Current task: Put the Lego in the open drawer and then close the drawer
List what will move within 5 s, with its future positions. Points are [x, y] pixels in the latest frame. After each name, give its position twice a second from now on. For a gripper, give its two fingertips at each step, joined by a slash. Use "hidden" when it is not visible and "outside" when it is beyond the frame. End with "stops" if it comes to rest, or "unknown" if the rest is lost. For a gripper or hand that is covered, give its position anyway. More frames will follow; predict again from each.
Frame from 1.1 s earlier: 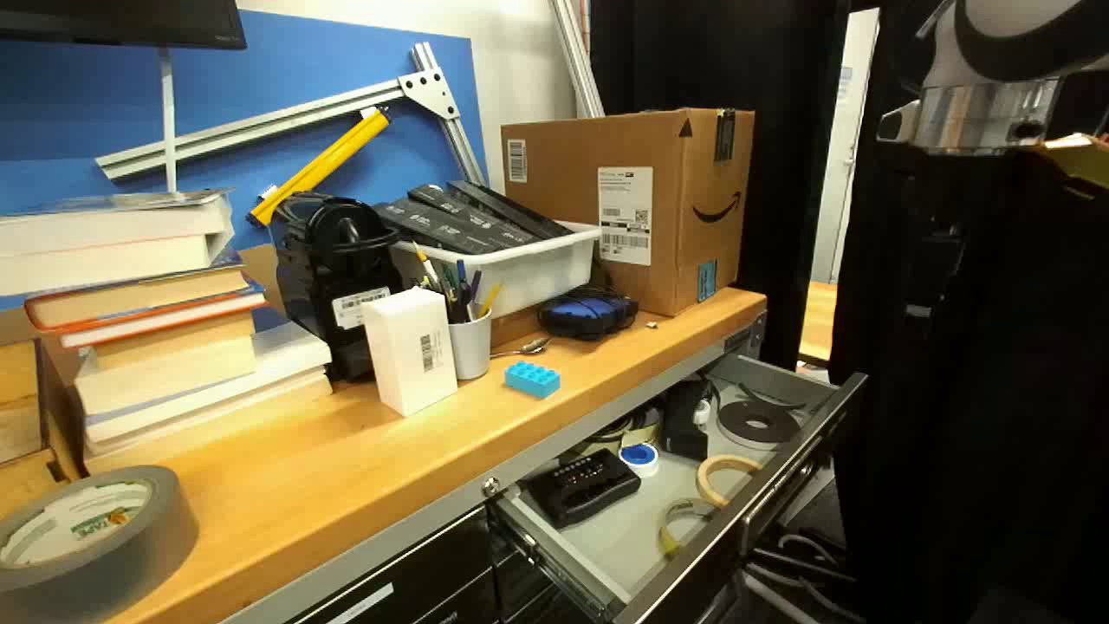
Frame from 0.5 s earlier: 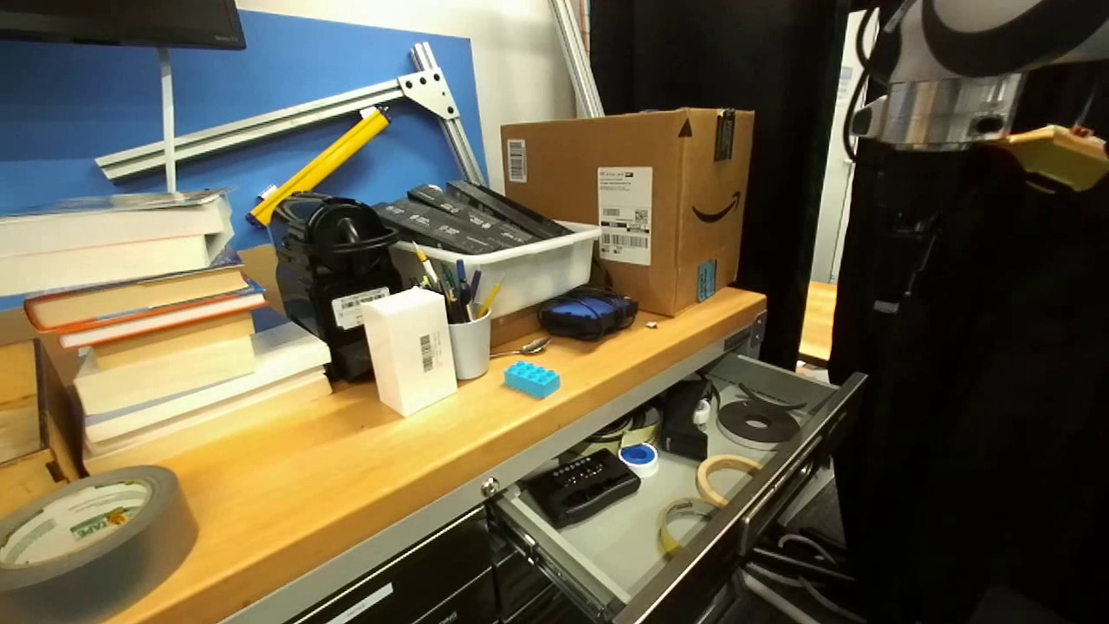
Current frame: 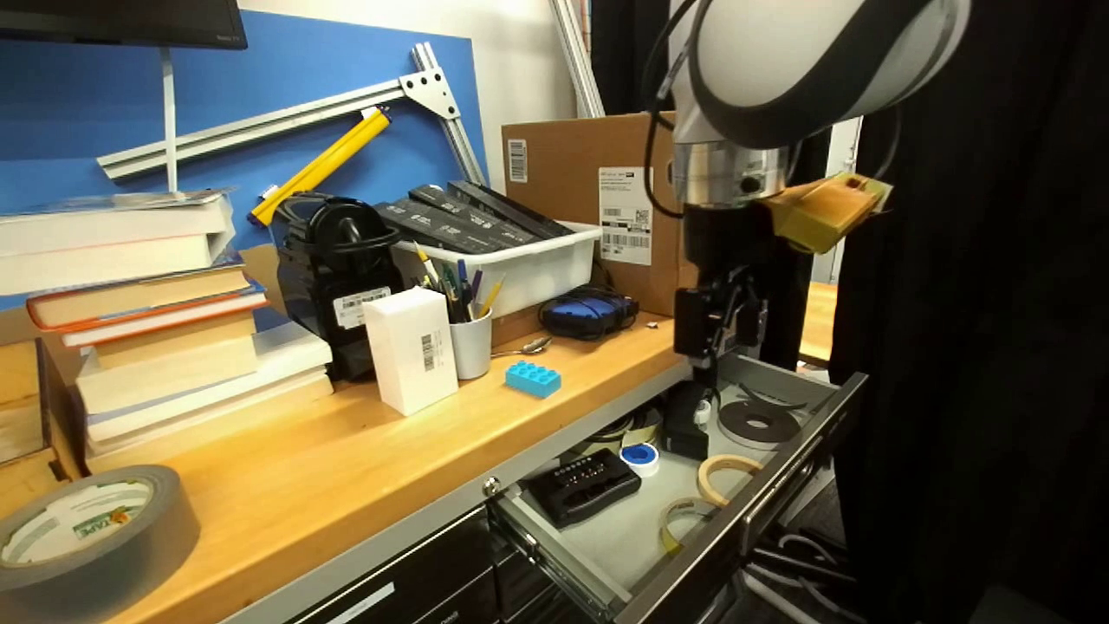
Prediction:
blue Lego brick: [532, 380] [532, 380] [532, 380] [534, 378] [599, 379] [652, 416] [676, 477] [674, 474] [674, 473] [656, 463] hidden
black drawer with grey interior: [683, 478] [683, 478] [683, 478] [683, 478] [683, 478] [683, 478] [683, 478] [683, 478] [683, 478] [663, 470] [616, 448]
gripper: [746, 344]/[709, 383] [637, 356]/[598, 395] [581, 361]/[541, 398] [556, 373]/[528, 395] [597, 373]/[582, 386] [713, 433]/[703, 450] [704, 470]/[689, 493] [782, 431]/[764, 469] [850, 466]/[846, 510] [806, 488]/[780, 528] [719, 457]/[678, 489]

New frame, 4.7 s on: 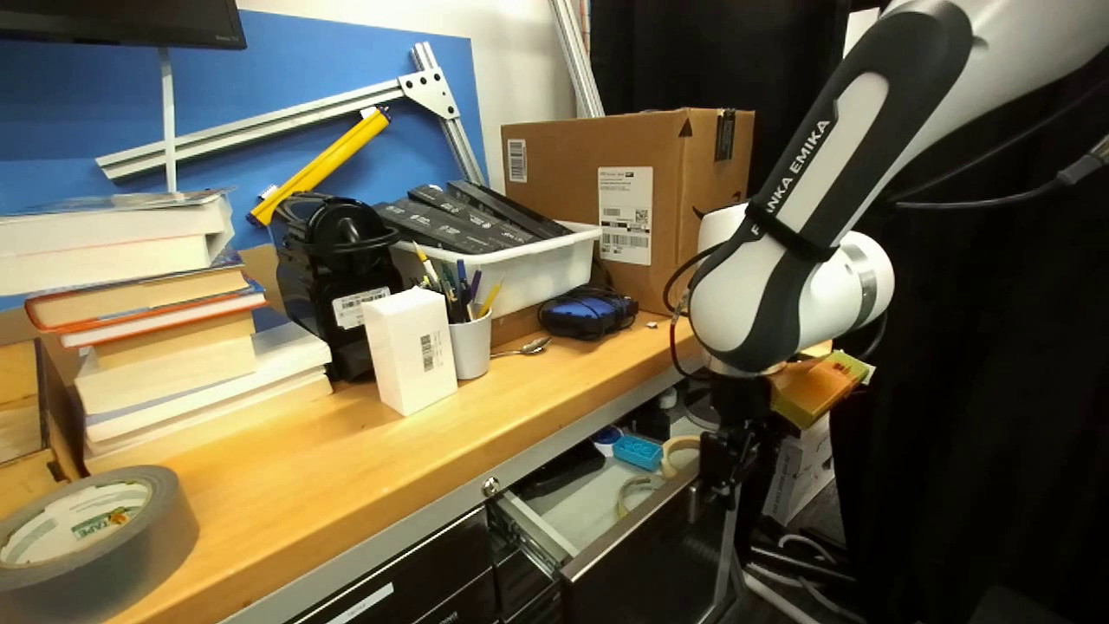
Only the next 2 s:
black drawer with grey interior: [643, 461] [592, 437] stops
gripper: [767, 475]/[731, 509] [689, 443]/[646, 474] [681, 419]/[636, 449] [695, 407]/[653, 442] [709, 397]/[674, 438]

